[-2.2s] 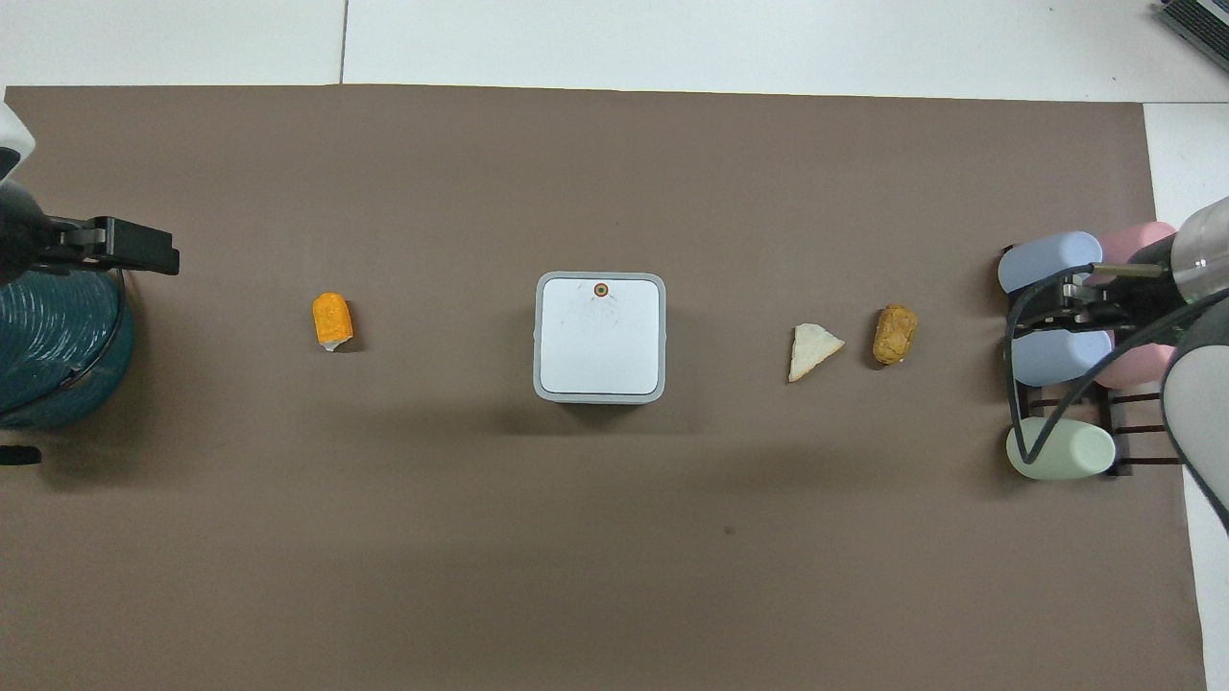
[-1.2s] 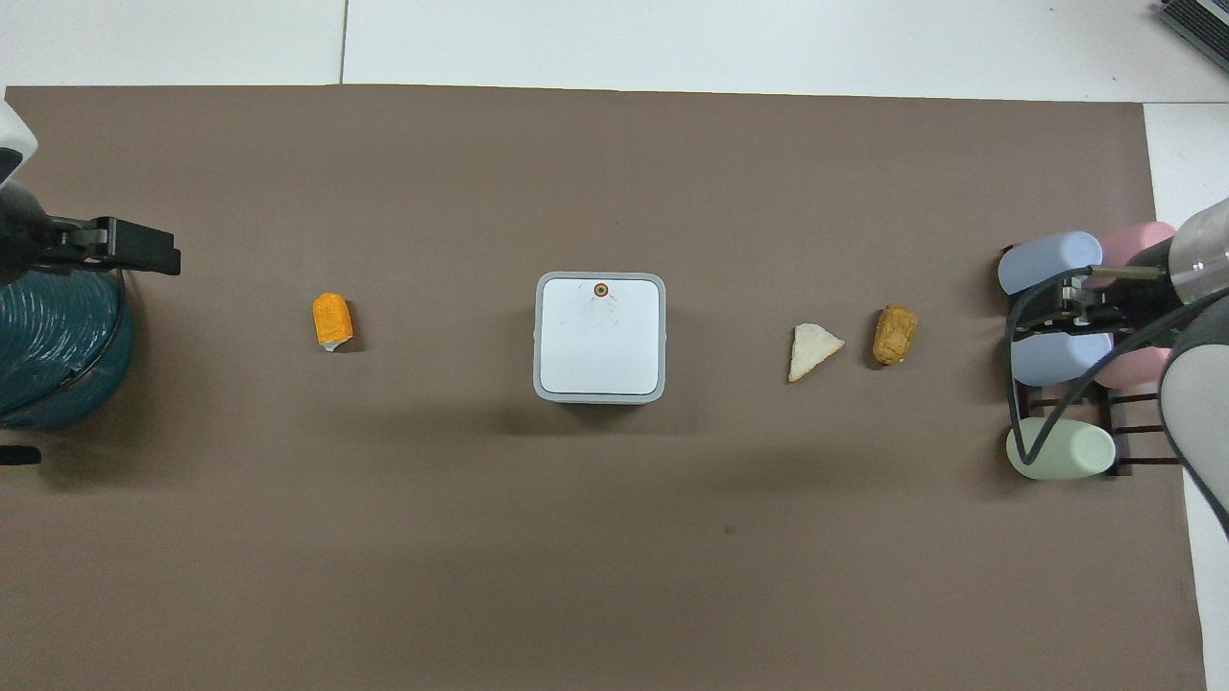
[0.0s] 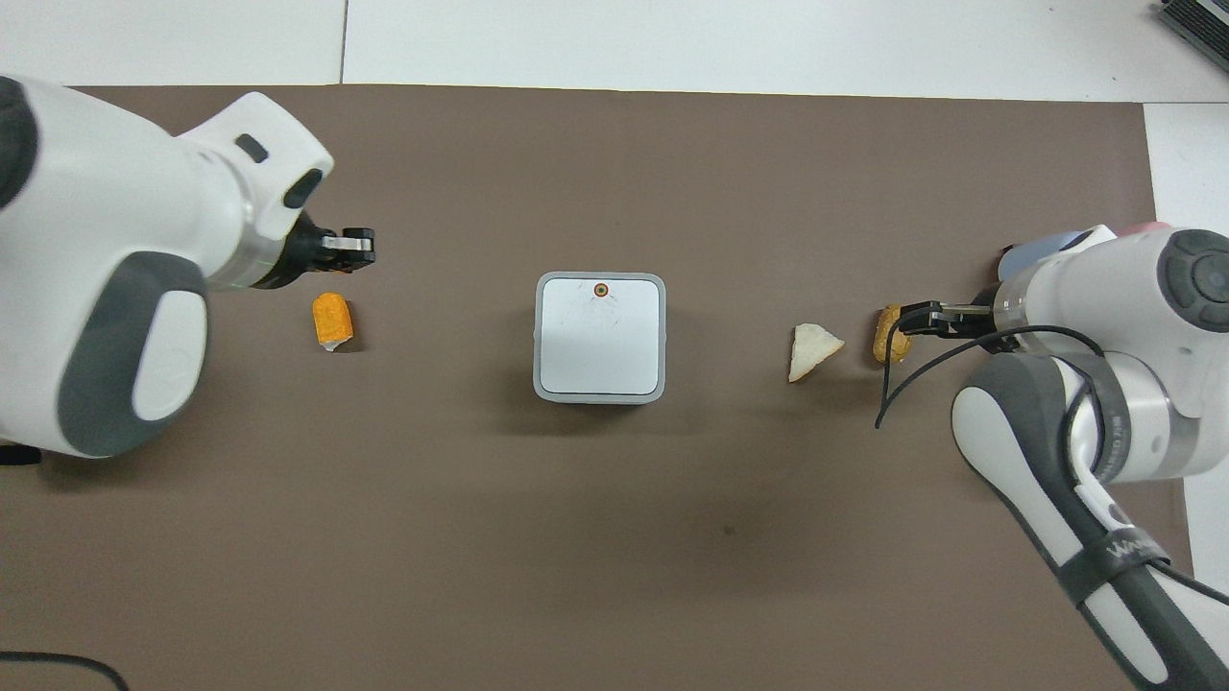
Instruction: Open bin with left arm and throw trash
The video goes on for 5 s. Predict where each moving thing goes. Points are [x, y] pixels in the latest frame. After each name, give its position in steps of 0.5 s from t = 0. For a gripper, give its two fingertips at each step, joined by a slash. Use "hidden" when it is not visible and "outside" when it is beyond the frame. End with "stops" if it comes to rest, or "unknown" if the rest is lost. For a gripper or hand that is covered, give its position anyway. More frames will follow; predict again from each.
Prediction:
white bin lid: [599, 336] [599, 336] [599, 336] [599, 336] [599, 338] [599, 379] stops
orange piece with white end: [332, 321] hidden hidden [332, 321] hidden [332, 321] [332, 321] [332, 321] [332, 319] [340, 297] [412, 266]
brown nugget: [893, 334] [893, 334] [893, 334] [893, 334] [890, 320] [811, 317] [714, 310] [658, 325] [629, 341] [638, 347] [638, 347]
robot's left gripper: [338, 258]/[337, 258] [495, 254]/[495, 254] [583, 282]/[582, 282] [604, 289]/[603, 289] [555, 287]/[554, 287] [384, 240]/[382, 240] [359, 254]/[298, 271] [350, 308]/[281, 328] [366, 327]/[307, 342] [348, 310]/[320, 316] [426, 274]/[394, 278]
robot's right gripper: [984, 333]/[910, 326] [955, 338]/[887, 331] [939, 337]/[873, 332] [907, 334]/[879, 332] [903, 322]/[875, 320] [831, 321]/[801, 313] [724, 315]/[694, 305] [655, 330]/[624, 322] [674, 338]/[601, 318] [783, 298]/[712, 273] [862, 338]/[800, 308]

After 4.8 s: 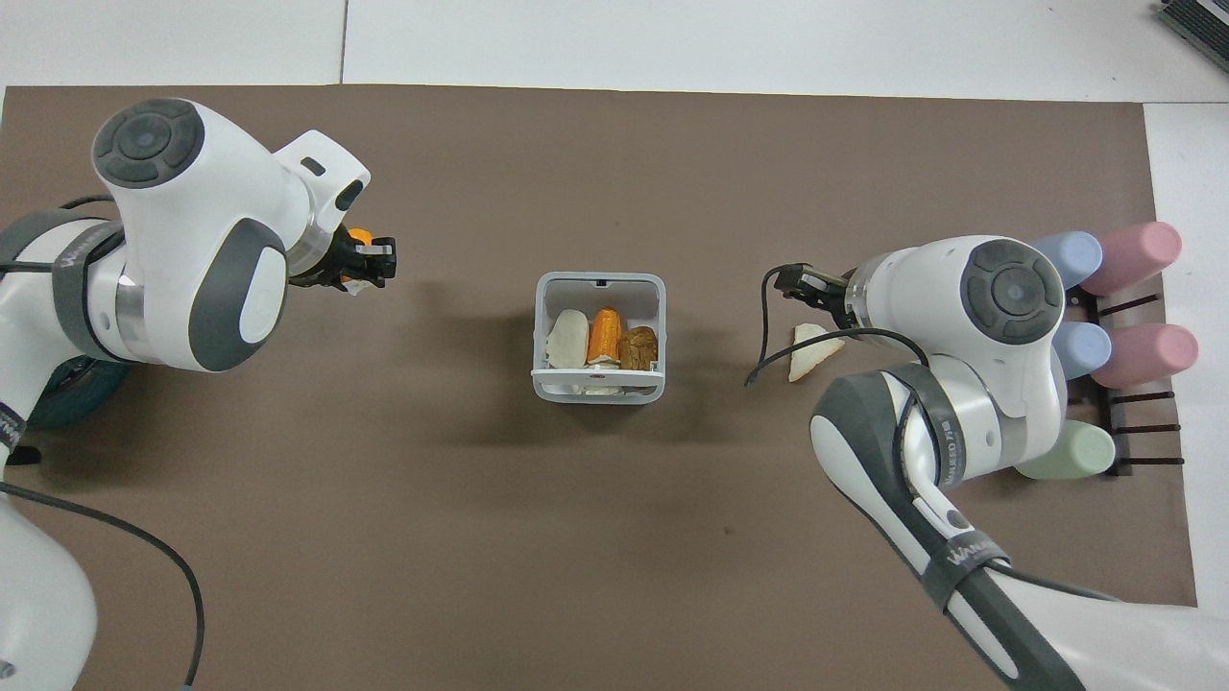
orange piece with white end: [355, 259] [514, 282] [603, 318] [620, 322] [637, 311] stops
white triangular piece: [812, 349] [812, 349] [813, 349] [811, 344] [787, 306] [738, 261] [658, 271] [622, 305] hidden [630, 347] [630, 347]
robot's left gripper: [375, 276]/[344, 279] [540, 293]/[508, 299] [605, 310]/[554, 319] [507, 283]/[422, 303] [85, 240]/outside [95, 269]/outside [184, 275]/[74, 281] [193, 291]/[86, 298] [191, 291]/[85, 298] [186, 291]/[79, 298] [186, 281]/[80, 288]
robot's right gripper: [856, 322]/[792, 291] [847, 382]/[787, 355] [829, 385]/[772, 361] [806, 374]/[791, 367] [781, 333]/[777, 332] [727, 287]/[722, 285] [638, 312]/[632, 310] [627, 337]/[595, 323] [645, 348]/[575, 316] [766, 323]/[691, 296] [961, 323]/[875, 301]

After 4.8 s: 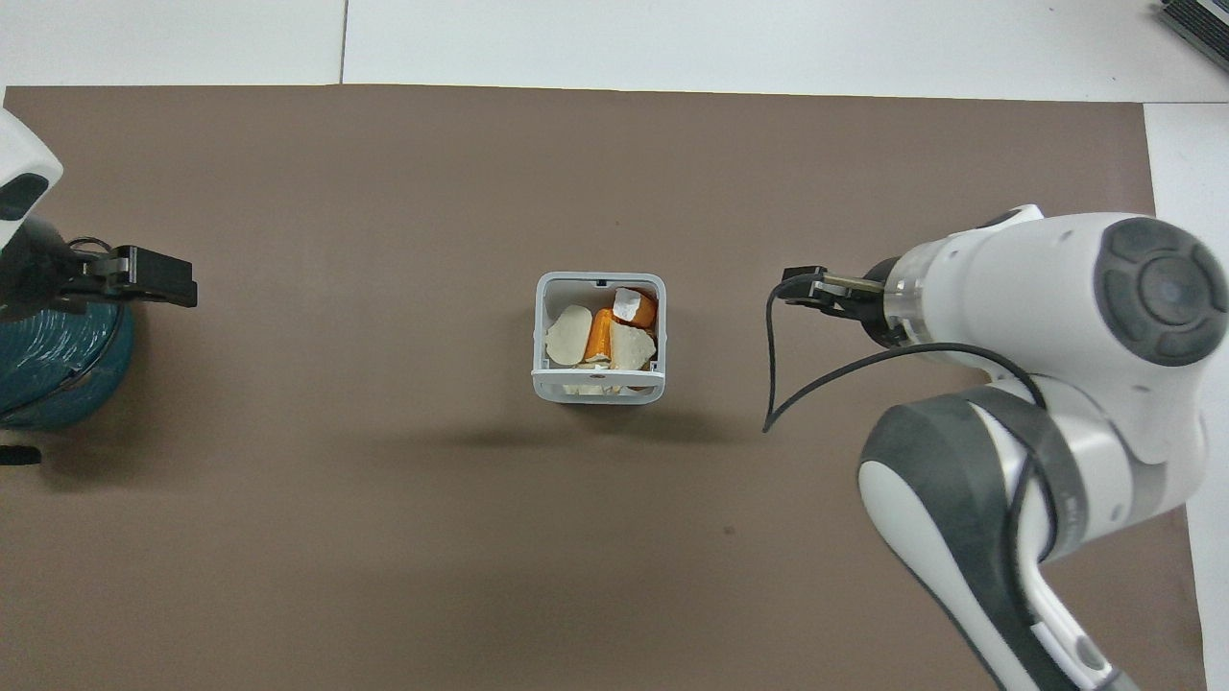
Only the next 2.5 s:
robot's left gripper: [183, 292]/[77, 300] [194, 254]/[89, 261] [196, 238]/[91, 244] [188, 236]/[82, 243] stops
robot's right gripper: [874, 318]/[793, 295] [1047, 324]/[952, 300] [1087, 335]/[986, 315] [1118, 346]/[1015, 327] stops

